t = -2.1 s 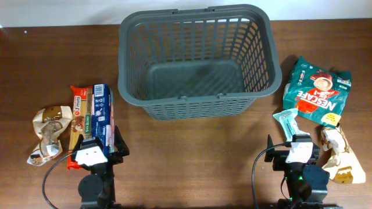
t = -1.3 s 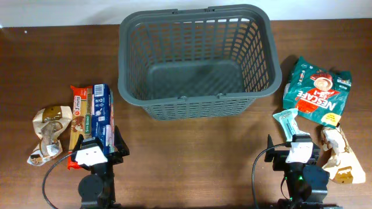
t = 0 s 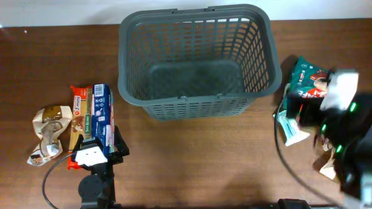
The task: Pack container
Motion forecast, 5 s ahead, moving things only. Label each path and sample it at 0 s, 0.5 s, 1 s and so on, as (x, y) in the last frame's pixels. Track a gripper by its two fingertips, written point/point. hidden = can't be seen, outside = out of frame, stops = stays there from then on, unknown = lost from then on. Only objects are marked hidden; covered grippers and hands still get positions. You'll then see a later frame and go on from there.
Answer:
green Nescafe coffee bag: (317, 92) (317, 92) (317, 92) (318, 91) (321, 85) (309, 62) (264, 38) (209, 55) (203, 74) (198, 77) (196, 78)
robot's right gripper: (288, 89)/(327, 88) (329, 59)/(364, 73) (294, 77)/(320, 86) (298, 83)/(308, 86) (305, 84)/(306, 84) (344, 15)/(346, 15) (246, 27)/(247, 26) (205, 52)/(205, 52) (189, 68)/(202, 56) (302, 24)/(334, 18) (326, 106)/(349, 111)

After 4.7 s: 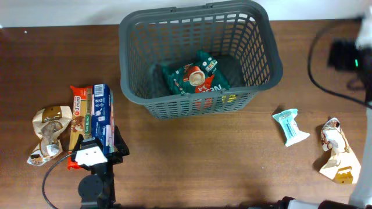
beige and brown pouch: (341, 153) (341, 153) (341, 153) (340, 152) (314, 124) (270, 79) (227, 33) (217, 51) (219, 67) stops
robot's right gripper: (333, 52)/(367, 53) (328, 129)/(354, 136) (331, 148)/(358, 157) (325, 154)/(349, 163) (338, 147)/(339, 147) (344, 49)/(344, 50) (236, 21)/(237, 21) (225, 55)/(226, 55) (242, 43)/(260, 31) (335, 64)/(361, 67) (292, 120)/(311, 118)

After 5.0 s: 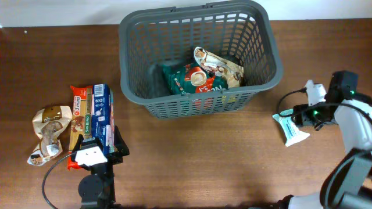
small teal packet: (291, 127) (301, 100) (312, 72) (250, 35) (212, 52) (207, 55) stops
robot's left gripper: (85, 135)/(115, 127) (85, 135)/(115, 127) (85, 135)/(115, 127) (85, 135)/(115, 127) (85, 135)/(115, 127) (85, 135)/(115, 127) (85, 135)/(115, 127) (85, 135)/(115, 127) (75, 133)/(108, 125) (54, 132)/(91, 119) (80, 117)/(111, 110)
robot's right gripper: (292, 120)/(311, 118) (286, 128)/(292, 127) (298, 94)/(300, 95) (256, 18)/(257, 17) (211, 53)/(212, 52) (217, 48)/(238, 32) (332, 12)/outside (334, 22)/outside stops

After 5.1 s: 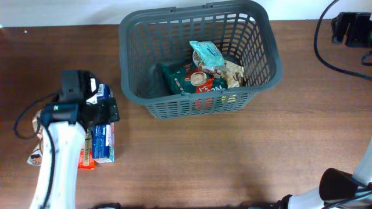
small teal packet: (208, 55) (208, 55) (208, 55) (208, 55) (208, 55) (208, 56) (203, 58) (189, 57) (176, 60) stops
blue Kleenex tissue pack: (103, 123) (103, 123) (112, 99) (127, 60) (142, 20) (193, 42) (187, 79) (183, 85) stops
orange spaghetti packet: (83, 127) (83, 127) (83, 127) (83, 127) (83, 127) (83, 127) (83, 127) (83, 127) (83, 127) (83, 127) (80, 111)
robot's left gripper: (81, 119)/(112, 113) (90, 129)/(117, 126) (105, 132)/(108, 132) (75, 69)/(80, 69) (141, 18)/(145, 24) (185, 47)/(186, 51) (177, 42)/(185, 70) (66, 37)/(107, 71) (50, 114)/(86, 118) (71, 131)/(98, 128) (83, 130)/(84, 129)

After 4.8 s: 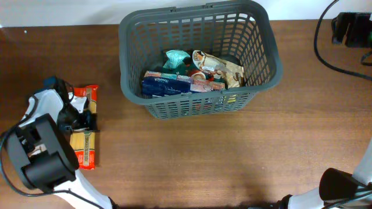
orange spaghetti packet: (83, 127) (77, 86) (97, 24) (178, 35) (191, 56) (188, 63) stops
beige and brown pouch: (49, 135) (49, 135) hidden (49, 135) (49, 135) (49, 135) (49, 135) (49, 135) (49, 135) (51, 134) (41, 99)
robot's left gripper: (76, 133)/(97, 131) (86, 119)/(87, 119) (93, 21)/(95, 23) (185, 37)/(186, 40) (182, 36)/(192, 64) (96, 23)/(132, 50) (26, 116)/(68, 115) (37, 139)/(70, 131) (36, 152)/(63, 142) (48, 146)/(55, 143) (54, 115)/(55, 115)

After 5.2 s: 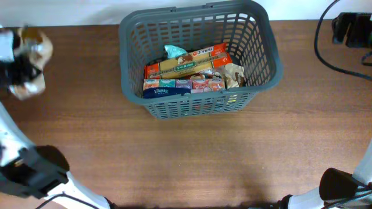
beige and brown pouch: (30, 64) (148, 15) (173, 42) (182, 60) (174, 62) stops
robot's left gripper: (37, 69)/(39, 69) (139, 18)/(141, 20) (183, 46)/(184, 48) (167, 35)/(187, 57) (58, 24)/(106, 37) outside/(19, 53) outside/(18, 55) stops
robot's right gripper: (334, 22)/outside (334, 22)/outside (334, 22)/outside (334, 22)/outside (334, 22)/outside (334, 22)/outside (287, 22)/(327, 12) (280, 91)/(323, 74) (266, 124)/(301, 115) (264, 128)/(297, 121) (261, 130)/(293, 122)

